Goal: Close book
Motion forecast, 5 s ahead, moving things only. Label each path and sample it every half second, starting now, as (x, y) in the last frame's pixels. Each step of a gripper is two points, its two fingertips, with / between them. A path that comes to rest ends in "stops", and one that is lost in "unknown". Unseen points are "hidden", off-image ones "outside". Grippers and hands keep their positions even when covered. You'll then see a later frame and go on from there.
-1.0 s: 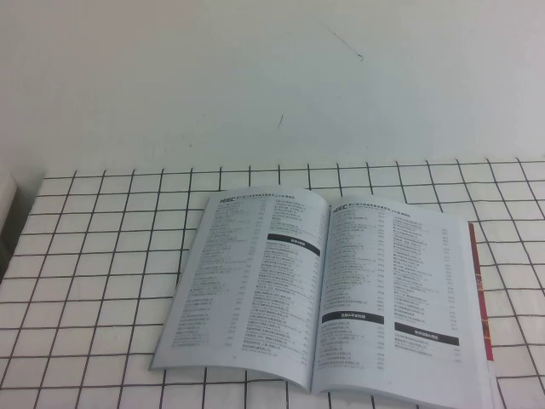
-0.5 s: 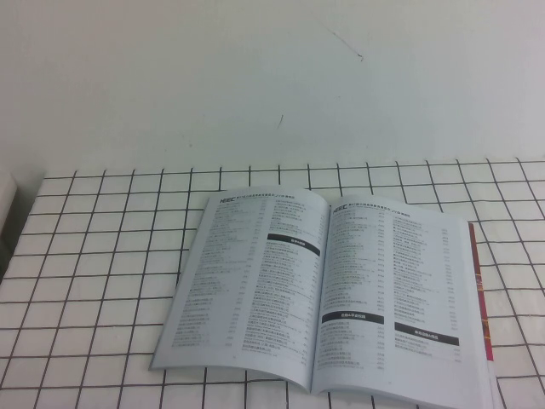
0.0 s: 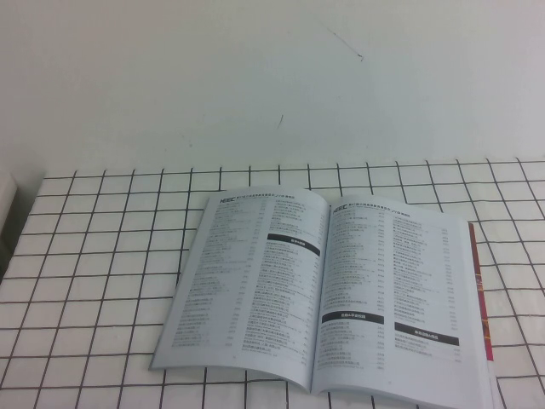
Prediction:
HEEC catalogue book: (324, 296) (324, 296) (324, 296) (324, 296) (324, 296) (324, 296) (323, 296) (323, 295) (322, 295) (371, 278) (401, 296)
left gripper: outside outside outside outside outside outside (201, 279)/(192, 254) (217, 267)/(220, 255) (199, 267)/(200, 256) (273, 250)/(274, 241) (281, 197)/(281, 186)
right gripper: outside outside outside outside outside outside (434, 287)/(431, 275) (416, 316)/(412, 306) (414, 315)/(411, 305) (414, 315)/(410, 305) (479, 330)/(474, 320)

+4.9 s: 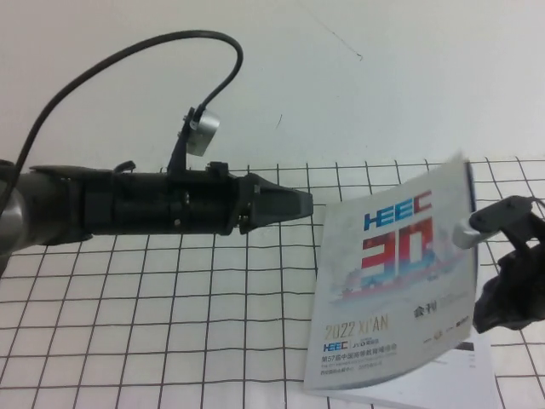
HEEC catalogue book: (400, 294) (405, 305) stops
left gripper: (312, 210)/(312, 199) (160, 147)/(160, 135) (65, 130)/(61, 115) (95, 193)/(88, 180) (124, 256)/(114, 245) (82, 321)/(70, 310) (23, 369)/(11, 364) outside outside outside outside

